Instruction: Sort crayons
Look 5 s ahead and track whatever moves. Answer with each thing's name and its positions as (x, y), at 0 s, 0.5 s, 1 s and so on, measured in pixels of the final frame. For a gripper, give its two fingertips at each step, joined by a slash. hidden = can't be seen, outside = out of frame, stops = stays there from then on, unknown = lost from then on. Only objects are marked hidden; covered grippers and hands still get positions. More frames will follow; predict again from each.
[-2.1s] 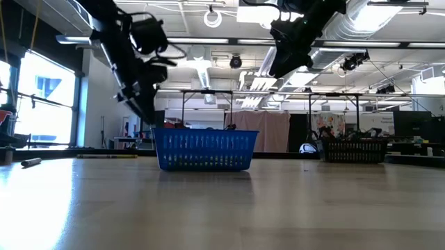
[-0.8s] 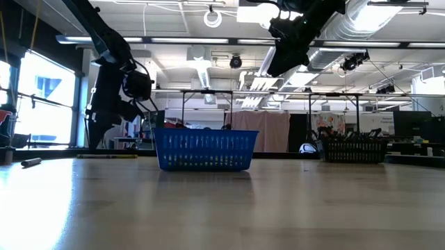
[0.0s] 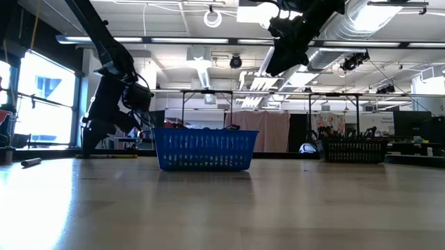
dark pen with light tip: (95, 156) (99, 151) (111, 89) hidden hidden hidden hidden hidden hidden hidden hidden
gray marker: (31, 162) (31, 162) (31, 162) (31, 162) (31, 162) (31, 162) (31, 162) (32, 162) (34, 162) (43, 157) (74, 133)
robot's left gripper: (85, 156)/(85, 158) (89, 149)/(89, 149) (100, 94)/(100, 94) outside outside outside (47, 121)/(54, 123) (41, 155)/(52, 156) (23, 150)/(35, 153) (21, 168)/(31, 169) (72, 112)/(72, 111)
robot's right gripper: (268, 72)/(271, 75) (268, 72)/(271, 75) (268, 72)/(271, 76) (268, 72)/(272, 76) (268, 74)/(272, 77) (268, 74)/(271, 77) (268, 74)/(271, 77) (274, 78)/(278, 81) stops

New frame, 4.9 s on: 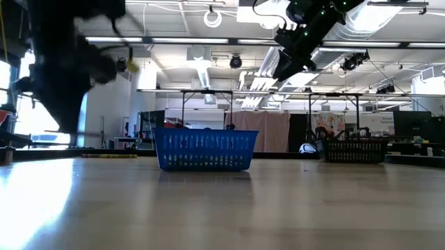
yellow crayon: (117, 156) (117, 156) (117, 156) (117, 156) (117, 156) (117, 156) (117, 156) (117, 156) (140, 134) (164, 113) (188, 89)
robot's left gripper: (68, 138)/(68, 138) outside outside outside (90, 113)/(93, 115) (122, 125)/(125, 125) (121, 146)/(123, 146) (123, 155)/(126, 156) (124, 156)/(125, 156) (132, 149)/(132, 149) (195, 81)/(195, 81)
robot's right gripper: (275, 79)/(279, 81) (274, 78)/(278, 81) (269, 88)/(273, 91) (262, 104)/(266, 107) (253, 79)/(257, 82) (254, 79)/(258, 83) (254, 79)/(258, 83) (250, 77)/(254, 81) stops

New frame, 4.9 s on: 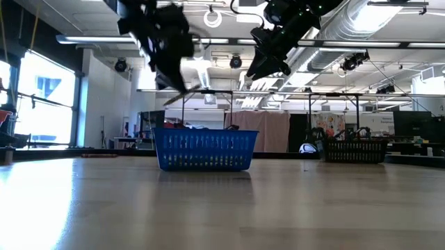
yellow crayon: (182, 95) (213, 67) (203, 165) stops
reddish-orange pen: (99, 156) (99, 156) (99, 156) (99, 156) (99, 156) (99, 156) (100, 156) (104, 156) (105, 156) (166, 93) (204, 52)
robot's left gripper: (183, 95)/(183, 95) (214, 63)/(214, 63) (213, 67)/(211, 65) (171, 96)/(171, 95) (119, 128)/(121, 128) (99, 146)/(101, 147) (97, 150)/(100, 151) (101, 158)/(104, 159) (102, 158)/(103, 158) (160, 108)/(160, 108) (207, 53)/(207, 53)
robot's right gripper: (249, 76)/(252, 80) (250, 77)/(254, 81) (254, 85)/(257, 89) (253, 87)/(256, 91) (252, 87)/(255, 91) (249, 84)/(252, 88) (248, 84)/(252, 88) (247, 83)/(250, 87) (247, 83)/(251, 87) (232, 69)/(237, 74) (211, 29)/(215, 37)

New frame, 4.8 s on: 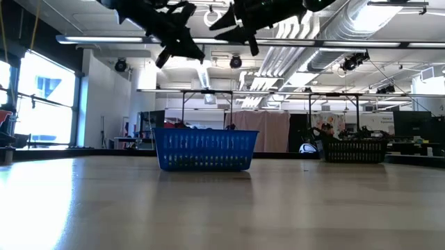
reddish-orange pen: (202, 55) (208, 48) (213, 40) (234, 42) (310, 83) (339, 125) hidden hidden hidden hidden hidden
robot's left gripper: (203, 59)/(203, 59) (213, 46)/(213, 46) (219, 35)/(219, 35) (218, 36)/(219, 34) (216, 40)/(220, 34) (218, 37)/(221, 31) (218, 38)/(222, 31) (205, 58)/(209, 52) (205, 58)/(209, 53) (205, 58)/(208, 53) (209, 50)/(212, 43)
robot's right gripper: (212, 32)/(215, 40) (211, 29)/(216, 39) (210, 26)/(215, 37) (216, 27)/(217, 28) (309, 85)/(309, 86) (338, 123)/(338, 123) (353, 128)/(358, 129) (384, 57)/(386, 64) outside outside outside

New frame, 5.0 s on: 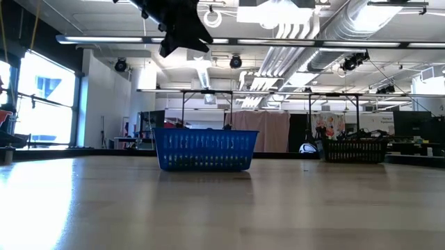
dark red pen: hidden hidden hidden hidden hidden hidden (340, 63) (342, 88) hidden hidden hidden
robot's left gripper: (209, 50)/(212, 43) (211, 36)/(214, 27) (211, 29)/(213, 19) (211, 29)/(213, 19) (211, 28)/(213, 18) (211, 26)/(213, 16) (212, 29)/(214, 20) (211, 45)/(214, 39) (206, 50)/(209, 44) stops
robot's right gripper: outside outside outside outside outside outside (337, 62)/(337, 62) (333, 82)/(333, 81) (344, 119)/(345, 119) (389, 104)/(394, 105) (435, 126)/(439, 129)

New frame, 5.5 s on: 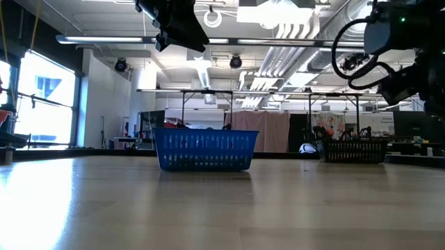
pink pen: hidden hidden hidden hidden hidden hidden (311, 113) (330, 124) hidden hidden hidden
robot's left gripper: (205, 50)/(208, 44) (205, 49)/(208, 43) (205, 49)/(209, 43) (205, 49)/(209, 43) (205, 49)/(208, 43) (203, 50)/(206, 44) (203, 50)/(206, 43) (200, 58)/(203, 55) (188, 71)/(192, 70) (170, 82)/(173, 82) (151, 77)/(154, 75)
robot's right gripper: outside outside outside outside outside (395, 162)/(395, 162) (292, 100)/(292, 100) (320, 121)/(320, 121) (332, 123)/(335, 123) (337, 92)/(341, 97) (343, 49)/(346, 56)

